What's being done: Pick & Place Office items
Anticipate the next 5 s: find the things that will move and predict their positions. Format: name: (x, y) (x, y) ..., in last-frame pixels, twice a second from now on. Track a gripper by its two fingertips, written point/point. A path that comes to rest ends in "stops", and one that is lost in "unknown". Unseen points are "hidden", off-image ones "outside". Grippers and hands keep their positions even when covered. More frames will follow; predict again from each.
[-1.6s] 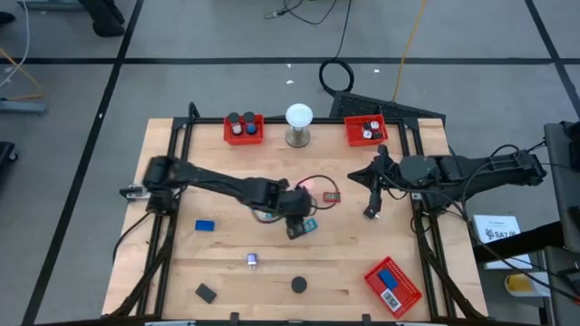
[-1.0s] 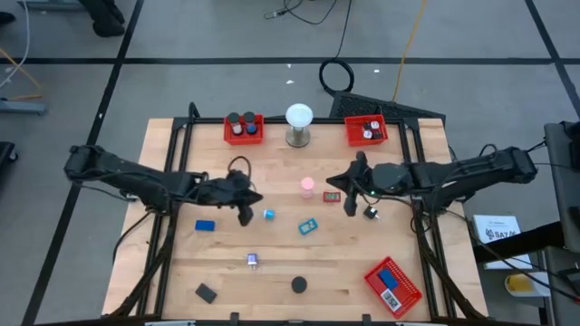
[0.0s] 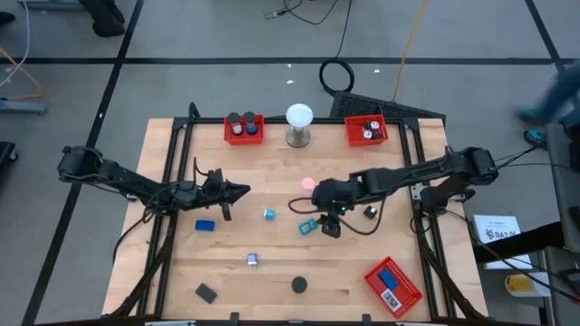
teal small box: (308, 226) (308, 226) (308, 226) (308, 226) (331, 235) hidden hidden hidden hidden hidden hidden
robot's right gripper: (316, 222)/(318, 211) (312, 234)/(310, 219) (311, 234)/(307, 221) (308, 231)/(308, 224) (330, 242)/(334, 235) (388, 284)/(394, 278) (405, 301)/(412, 296) (403, 296)/(411, 292) (402, 298)/(410, 294) (400, 299)/(412, 292) (390, 302)/(395, 296)

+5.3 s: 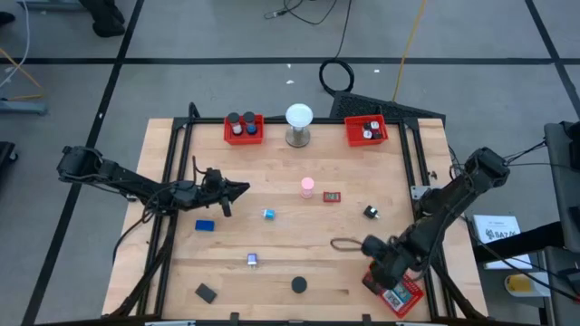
robot's left gripper: (250, 185)/(250, 186) (254, 185)/(254, 186) (259, 193)/(260, 194) (258, 192)/(259, 193) (258, 192)/(259, 193) (258, 192)/(259, 193) (258, 192)/(259, 193) (258, 190)/(259, 191) (258, 192)/(259, 193) stops
robot's right gripper: (374, 275)/(374, 274) (354, 214)/(354, 214) (346, 204)/(346, 203) (377, 209)/(385, 202) (375, 219)/(384, 207) (370, 218)/(377, 208) (368, 224)/(373, 218) (386, 231)/(394, 229) (383, 230)/(392, 229) (378, 228)/(389, 226) (377, 224)/(391, 221)

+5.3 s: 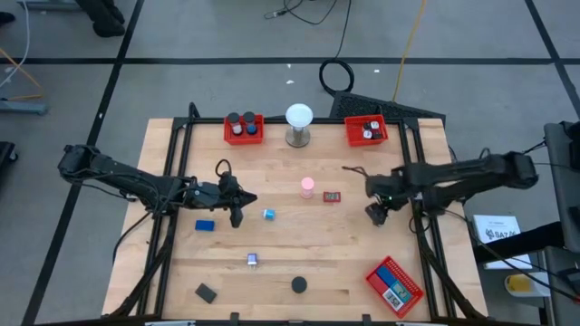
robot's right gripper: (378, 217)/(390, 210) (380, 223)/(388, 209) (378, 223)/(385, 212) (370, 219)/(376, 214) (360, 153)/(367, 153) (353, 127)/(360, 127) (353, 122)/(360, 122) (354, 124)/(361, 124) (354, 123)/(361, 123) (354, 127)/(362, 127) (354, 121)/(363, 121)

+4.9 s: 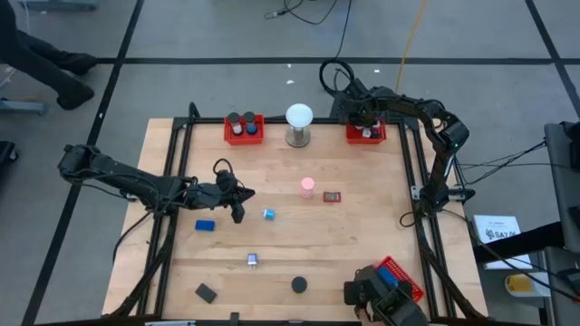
robot's left gripper: (255, 192)/(256, 193) (255, 192)/(256, 193) (255, 192)/(256, 193) (255, 192)/(256, 193) (255, 192)/(256, 193) (255, 192)/(256, 193) (255, 192)/(256, 193) (255, 192)/(256, 193) (260, 188)/(260, 189) (262, 184)/(262, 185) (229, 205)/(229, 207)
robot's right gripper: (354, 124)/(362, 124) (353, 120)/(364, 119) (359, 123)/(359, 122) (357, 131)/(358, 131) (356, 133)/(356, 133) (357, 126)/(357, 126) (358, 133)/(358, 133) (358, 128)/(358, 128) (351, 121)/(351, 121) (346, 144)/(346, 144) (351, 155)/(351, 155)

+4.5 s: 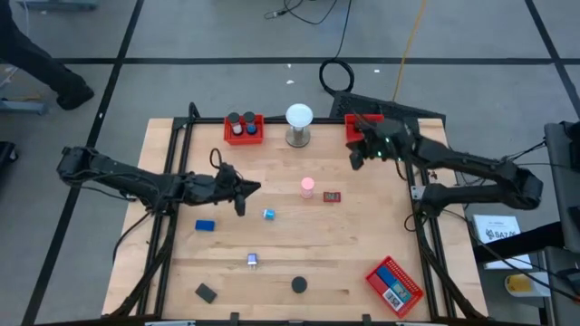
dark blue small box: (205, 225) (205, 225) (205, 225) (205, 225) hidden hidden hidden (267, 215) (297, 194) (309, 184) (308, 182)
robot's left gripper: (262, 184)/(262, 185) (229, 205)/(229, 207) (210, 205)/(215, 216) (206, 210)/(209, 228) (210, 214)/(211, 230) (211, 220)/(212, 232) (227, 227)/(227, 236) (280, 188)/(281, 196) (305, 178)/(305, 184) (310, 172)/(310, 177) (310, 172)/(310, 176)
robot's right gripper: (346, 144)/(346, 144) (351, 155)/(351, 155) (351, 155)/(351, 155) (351, 155)/(351, 155) (349, 151)/(349, 151) (349, 150)/(349, 150) (349, 150)/(349, 150) (346, 160)/(346, 160) (332, 184)/(333, 179) (320, 190)/(322, 183) (312, 188)/(314, 182)

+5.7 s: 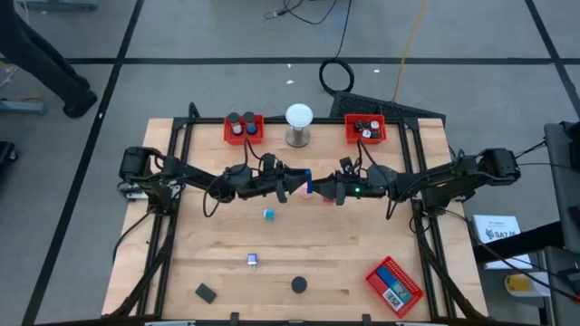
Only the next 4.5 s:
dark blue small box: (308, 181) hidden hidden hidden hidden (317, 235) (317, 235) (317, 235) (317, 235) hidden
robot's left gripper: (310, 171)/(311, 176) (310, 172)/(311, 176) (306, 204)/(310, 210) (329, 219)/(331, 227) (327, 226)/(329, 235) (311, 210)/(313, 219) (277, 202)/(277, 202) (259, 196)/(259, 196) (259, 197)/(259, 197) (259, 200)/(259, 201)
robot's right gripper: (309, 186)/(309, 183) (309, 189)/(310, 186) (338, 200)/(340, 196) (349, 194)/(349, 191) (349, 196)/(350, 193) (350, 200)/(351, 197) (338, 219)/(338, 217) (322, 233)/(321, 224) (319, 242)/(313, 228) (322, 242)/(316, 230)

